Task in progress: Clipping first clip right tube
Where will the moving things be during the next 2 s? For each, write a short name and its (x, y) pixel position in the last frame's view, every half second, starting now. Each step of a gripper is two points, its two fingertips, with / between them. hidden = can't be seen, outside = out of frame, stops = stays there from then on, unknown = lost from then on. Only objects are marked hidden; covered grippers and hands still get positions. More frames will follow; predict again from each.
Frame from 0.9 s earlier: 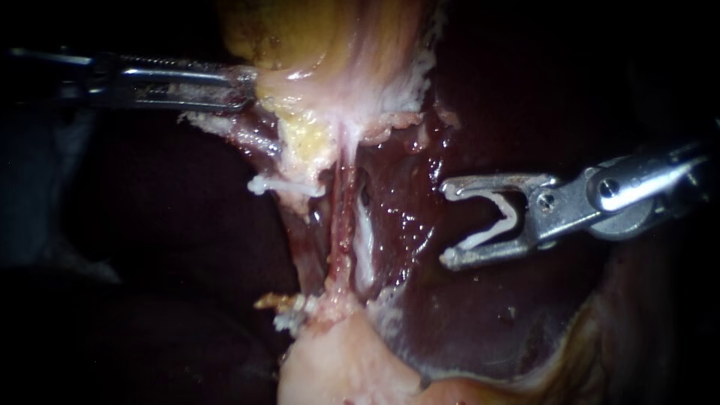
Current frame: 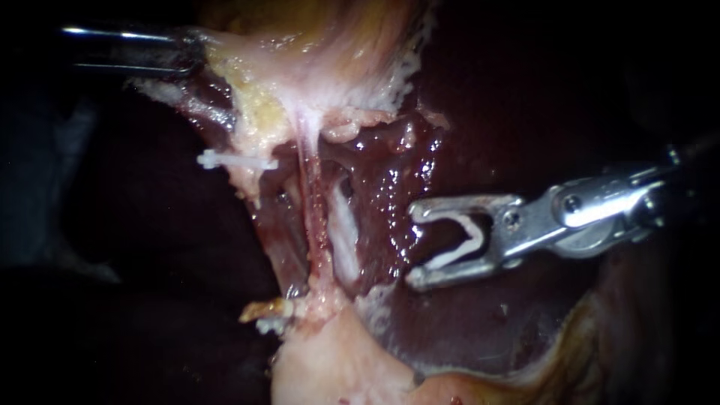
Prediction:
white surgical clip: (453, 241) (374, 252) (332, 267) (318, 297) (307, 311)
thin red tissue tube: (314, 205) (314, 205) (314, 205) (308, 216) (303, 222)
right gripper: (411, 210)/(408, 279) (336, 227)/(332, 287) (294, 244)/(287, 301) (277, 276)/(274, 336) (263, 295)/(263, 347)

